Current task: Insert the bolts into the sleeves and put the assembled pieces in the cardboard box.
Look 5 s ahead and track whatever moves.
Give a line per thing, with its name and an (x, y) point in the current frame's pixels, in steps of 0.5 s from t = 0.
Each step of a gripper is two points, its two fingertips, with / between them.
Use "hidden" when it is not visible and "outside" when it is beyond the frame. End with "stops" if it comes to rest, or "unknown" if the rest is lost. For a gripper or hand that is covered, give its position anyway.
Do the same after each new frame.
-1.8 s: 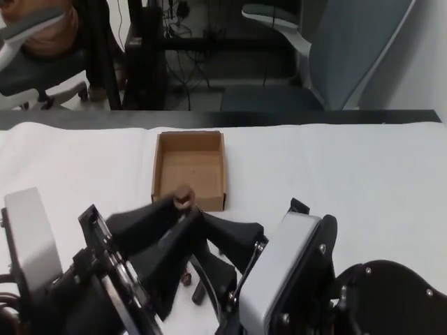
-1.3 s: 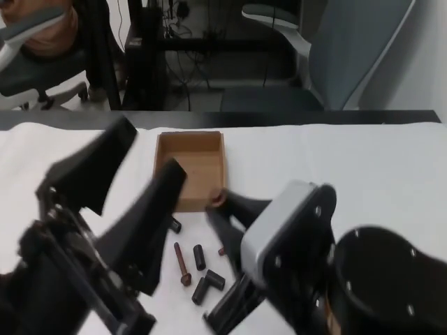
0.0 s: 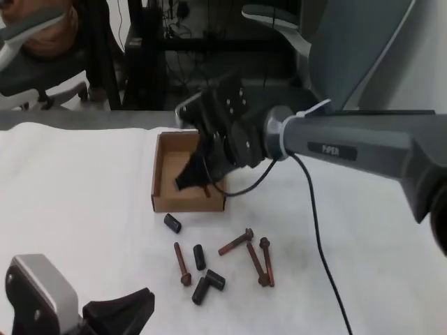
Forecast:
black sleeve: (200, 291) (200, 291) (200, 291) (200, 291) (200, 291) (200, 291) (200, 291) (202, 286) (206, 273) (209, 260) (184, 232)
left gripper: (147, 290)/(153, 297) (147, 292)/(153, 299) (136, 273)/(143, 281) (134, 272)/(141, 280) (140, 275)/(149, 281) (157, 282)/(172, 286) (174, 290)/(196, 290) (187, 289)/(211, 288) (196, 276)/(214, 274) (204, 263)/(217, 260) (182, 231)/(192, 237)
right gripper: (196, 177)/(209, 174) (179, 148)/(203, 142) (218, 105)/(230, 89) (259, 143)/(278, 125) (291, 172)/(312, 154) (311, 188)/(325, 172) (330, 204)/(338, 190) (337, 220)/(343, 207) (325, 237)/(338, 223) (313, 255)/(332, 239) (289, 272)/(310, 263)

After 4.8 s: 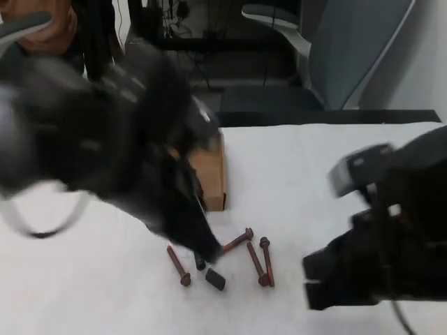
rusty bolt: (267, 261) (267, 261) (267, 261) (271, 248) (249, 225) (210, 202) (182, 191) (180, 192) (179, 193) (178, 177) (176, 149)
black sleeve: (212, 253) (142, 201) (148, 232) (152, 249) (163, 256) (175, 249) hidden hidden (182, 225) (180, 201) (178, 161)
left gripper: (210, 255)/(219, 251) (140, 193)/(151, 216) (142, 225)/(158, 246) (147, 243)/(162, 263) (158, 250)/(172, 269) (170, 242)/(185, 258) (179, 237)/(195, 252) (181, 236)/(197, 250) (178, 227)/(194, 240) (174, 196)/(189, 208) (171, 154)/(185, 165)
right gripper: (305, 265)/(328, 249) (264, 283)/(284, 283) (256, 237)/(276, 242) (264, 234)/(275, 233) (241, 205)/(254, 201) (199, 176)/(213, 164) (169, 160)/(184, 144) (164, 162)/(179, 145) (163, 165)/(179, 147) (190, 146)/(212, 127) (235, 111)/(267, 89)

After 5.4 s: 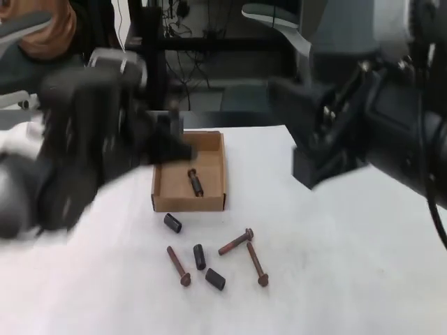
rusty bolt: (175, 127) (182, 134) hidden hidden hidden hidden hidden (195, 170) stops
black sleeve: (176, 128) (187, 143) (200, 168) hidden hidden hidden hidden (199, 169) stops
rusty bolt: (236, 241) (236, 241) (236, 241) (236, 241) (236, 241) (236, 241) (236, 241) hidden hidden (236, 242) (237, 215)
black sleeve: (215, 279) (215, 279) (215, 279) (215, 279) (215, 279) hidden (217, 225) (116, 152) (41, 120) (25, 121) (44, 138)
left gripper: (169, 121)/(182, 131) (183, 144)/(194, 140) (195, 192)/(206, 168) (191, 256)/(211, 245) (195, 282)/(214, 266) (210, 278)/(221, 265) (212, 231)/(219, 222) (113, 145)/(131, 155) (38, 103)/(65, 124) (23, 103)/(51, 125) (41, 121)/(67, 141)
right gripper: (271, 84)/(312, 59) (272, 144)/(314, 115) (269, 162)/(308, 131) (266, 167)/(304, 133) (271, 168)/(309, 132) (286, 171)/(326, 138) (281, 210)/(315, 188) (243, 247)/(268, 244) (228, 247)/(249, 254) (240, 232)/(257, 241) (240, 204)/(251, 209)

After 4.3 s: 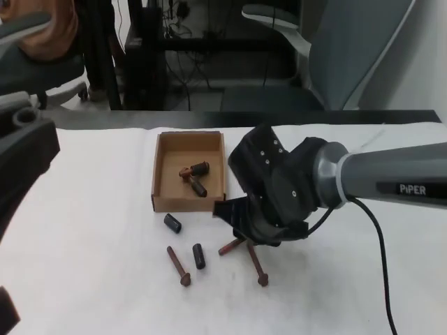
rusty bolt: (236, 241) (236, 242) (237, 175) (239, 107) (230, 99) (211, 141) (200, 158) (196, 172) (190, 183) (184, 198) (168, 161)
black sleeve: (27, 121) (24, 121) (73, 163) (123, 206) (171, 222) (192, 214) (193, 211) (193, 209) (193, 210) hidden (167, 158)
left gripper: (24, 103)/(52, 126) (21, 103)/(50, 124) (70, 147)/(94, 166) (119, 191)/(138, 209) (167, 208)/(183, 223) (189, 202)/(205, 216) (188, 199)/(205, 215) (188, 196)/(204, 213) (184, 196)/(201, 212) (177, 191)/(195, 206) (160, 145)/(176, 158)
right gripper: (239, 232)/(260, 241) (242, 233)/(252, 241) (239, 161)/(249, 162) (236, 89)/(247, 84) (223, 80)/(236, 69) (205, 112)/(221, 98) (193, 118)/(210, 106) (187, 132)/(204, 119) (173, 155)/(195, 136) (165, 165)/(204, 138) (195, 183)/(233, 161)

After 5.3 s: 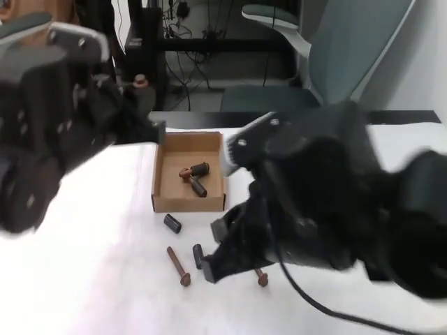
rusty bolt: (145, 100) (170, 143) (191, 162) (193, 163) hidden (193, 163) hidden hidden hidden hidden (193, 163)
black sleeve: (145, 100) (169, 136) hidden hidden hidden (196, 167) hidden hidden hidden hidden (196, 167)
rusty bolt: (179, 267) (179, 267) (179, 267) (179, 267) (179, 267) (179, 267) (179, 267) hidden hidden (205, 145) (174, 165)
black sleeve: (199, 257) (199, 257) hidden hidden hidden hidden hidden hidden (327, 98) (312, 209) (244, 262)
left gripper: (138, 91)/(152, 102) (166, 130)/(178, 136) (159, 137)/(168, 107) (134, 147)/(150, 122) (145, 236)/(166, 226) (162, 271)/(186, 253) (164, 286)/(191, 271) (174, 287)/(190, 277) (197, 230)/(207, 219) (201, 140)/(216, 137) (164, 133)/(184, 150)
right gripper: (214, 229)/(234, 213) (196, 248)/(218, 249) (190, 261)/(207, 266) (212, 198)/(224, 196) (257, 38)/(267, 28) (312, 56)/(319, 41) (314, 64)/(321, 48) (313, 61)/(320, 45) (320, 107)/(327, 89) (305, 220)/(312, 198) (237, 276)/(245, 250)

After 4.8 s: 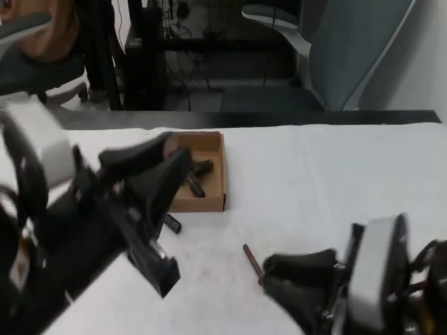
black sleeve: (196, 167) (196, 167) (196, 167) (196, 167) (196, 167) (196, 167) (196, 167) (196, 167) (197, 171) (198, 175) (200, 180)
rusty bolt: (176, 164) (170, 167) (175, 184) (182, 198) (178, 192) hidden (225, 106) (211, 100) (210, 124) (214, 156) (217, 188)
black sleeve: (271, 268) (203, 254) (189, 225) (191, 223) (184, 216) hidden (225, 107) (211, 101) (210, 124) (213, 155) (216, 186)
left gripper: (168, 135)/(188, 151) (159, 131)/(178, 148) (161, 162)/(184, 170) (172, 171)/(189, 185) (161, 172)/(186, 174) (155, 166)/(193, 185) (124, 149)/(156, 177) (129, 223)/(140, 238) (134, 241)/(149, 242) (135, 240)/(162, 227) (136, 238)/(175, 211)
right gripper: (264, 283)/(272, 257) (196, 266)/(205, 241) (182, 238)/(193, 213) (184, 234)/(195, 210) (177, 230)/(190, 204) (181, 231)/(195, 204) (212, 137)/(225, 122) (207, 104)/(219, 97) (218, 90)/(231, 81) (236, 75)/(250, 62) (255, 59)/(269, 43)

